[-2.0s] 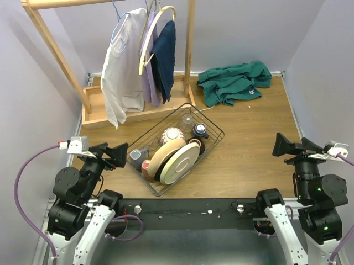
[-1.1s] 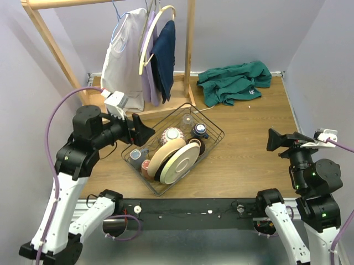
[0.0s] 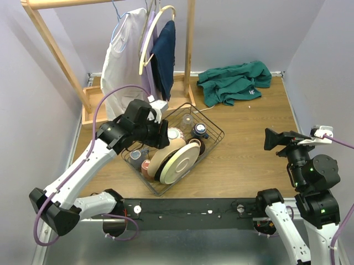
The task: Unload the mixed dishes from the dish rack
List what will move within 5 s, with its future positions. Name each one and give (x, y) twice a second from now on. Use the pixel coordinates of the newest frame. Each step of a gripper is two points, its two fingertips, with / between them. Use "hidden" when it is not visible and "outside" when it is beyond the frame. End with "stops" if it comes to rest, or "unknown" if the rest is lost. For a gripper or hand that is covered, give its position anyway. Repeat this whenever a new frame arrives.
tan plate with orange floral pattern: (166, 158) (167, 158) (167, 158) (167, 158) (167, 157) (167, 156) (167, 152) (164, 144) (165, 131) (166, 120) (179, 116)
robot's left gripper: (160, 139)/(170, 143) (166, 148)/(171, 150) (170, 152)/(172, 153) (171, 153)/(172, 154) (170, 151)/(172, 152) (172, 148)/(173, 149) (173, 142)/(174, 142) (170, 135)/(171, 136) (165, 128)/(166, 128) (172, 122)/(173, 123) (181, 123)/(181, 124)
robot's right gripper: (268, 127)/(290, 130) (267, 128)/(289, 130) (266, 129)/(289, 131) (266, 130)/(289, 132) (266, 130)/(288, 132) (266, 130)/(288, 132) (266, 129)/(288, 132) (266, 129)/(287, 132) (254, 122)/(274, 122) (237, 118)/(254, 123) (227, 109)/(241, 117)

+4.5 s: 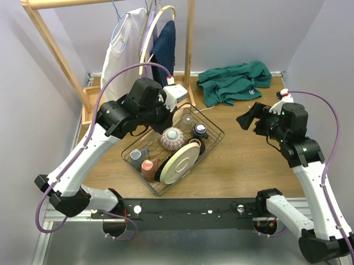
tan plate with orange floral pattern: (165, 120) (178, 117) (190, 113) (197, 112) (200, 113) (202, 114) (230, 106) (246, 109) (249, 116) stops
robot's left gripper: (171, 123)/(172, 124) (180, 123)/(181, 124) (198, 124)/(199, 125) (205, 126)/(205, 127) (208, 130)/(208, 130) (205, 117)/(207, 136) (170, 99)/(186, 116) (141, 115)/(160, 123) (143, 125)/(161, 132) (146, 127)/(163, 136) (149, 131)/(165, 142)
robot's right gripper: (238, 118)/(255, 122) (228, 110)/(242, 117) (220, 103)/(231, 114) (215, 107)/(223, 116) (217, 115)/(218, 115) (220, 114)/(220, 114) (248, 106)/(248, 106) (266, 120)/(266, 120) (263, 122)/(263, 122) (259, 118)/(264, 128) (271, 117)/(280, 131)

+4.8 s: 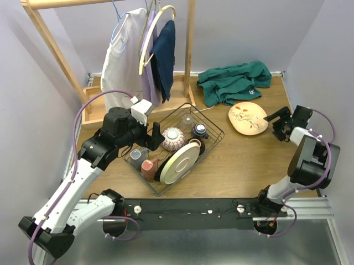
dark red-rimmed plate: (173, 162) (173, 162) (173, 162) (173, 163) (173, 163) (173, 162) (172, 161) (170, 161) (171, 156) (166, 146) (163, 132)
robot's left gripper: (148, 128)/(164, 138) (154, 139)/(167, 151) (161, 143)/(172, 153) (164, 144)/(175, 155) (167, 147)/(177, 158) (171, 154)/(178, 163) (173, 157)/(175, 160) (173, 158)/(175, 160) (175, 153)/(177, 155) (170, 144)/(172, 146) (164, 133)/(167, 136)
robot's right gripper: (266, 119)/(273, 132) (273, 111)/(282, 124) (266, 114)/(276, 126) (264, 115)/(274, 127) (263, 115)/(274, 127) (263, 116)/(273, 128) (262, 117)/(273, 130) (262, 119)/(272, 131) (262, 118)/(272, 131) (261, 118)/(271, 131) (257, 117)/(266, 129)

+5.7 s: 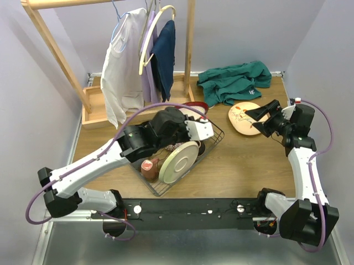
dark red-rimmed plate: (186, 112) (205, 120) (221, 119) (224, 122) (224, 121) (231, 115) (249, 114) (253, 119) stops
robot's left gripper: (187, 123)/(188, 127) (208, 133)/(208, 136) (223, 133)/(222, 136) (225, 136)/(224, 139) (219, 126)/(218, 141) (189, 110)/(201, 130) (152, 112)/(170, 126) (142, 124)/(161, 133) (142, 126)/(161, 135) (145, 127)/(164, 136) (148, 129)/(166, 138)
robot's right gripper: (247, 112)/(253, 123) (243, 108)/(248, 119) (239, 114)/(244, 125) (240, 121)/(240, 122) (241, 121)/(241, 122) (248, 117)/(248, 117) (266, 116)/(267, 116) (267, 124)/(268, 125) (266, 123)/(267, 124) (267, 120)/(273, 129) (264, 118)/(271, 128)

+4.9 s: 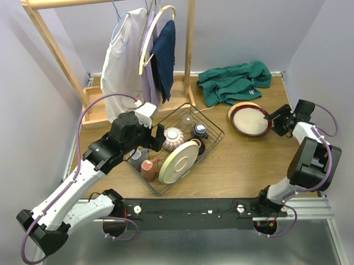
robot's left gripper: (148, 129)/(165, 137) (151, 131)/(168, 141) (153, 134)/(169, 144) (159, 137)/(173, 147) (168, 141)/(181, 152) (176, 151)/(186, 160) (174, 151)/(180, 156) (176, 156)/(179, 158) (176, 148)/(178, 150) (173, 140)/(174, 143) (185, 136)/(186, 139)
robot's right gripper: (265, 118)/(272, 128) (261, 118)/(267, 128) (258, 117)/(265, 127) (261, 117)/(270, 129) (267, 114)/(277, 126) (261, 119)/(271, 131) (259, 120)/(269, 133) (259, 120)/(268, 133) (259, 120)/(268, 133) (256, 118)/(264, 130) (247, 114)/(252, 126)

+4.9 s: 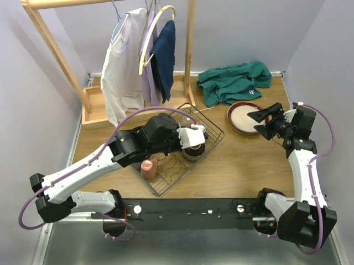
cream and pale green plate: hidden (200, 124) (214, 119) (215, 118) (215, 118) (226, 109) (246, 106) (251, 115) (252, 119) stops
robot's left gripper: (181, 137)/(182, 140) (204, 131)/(203, 134) (218, 129)/(218, 131) (219, 128)/(219, 131) (215, 123)/(215, 136) (196, 115)/(205, 134) (154, 121)/(171, 134) (125, 131)/(145, 135) (118, 130)/(139, 132) stops
robot's right gripper: (249, 114)/(255, 126) (240, 113)/(243, 126) (233, 113)/(237, 125) (232, 117)/(233, 121) (232, 118)/(233, 119) (240, 109)/(241, 111) (265, 107)/(265, 109) (266, 119)/(266, 121) (265, 121)/(267, 125) (264, 124)/(270, 134) (261, 121)/(268, 132)

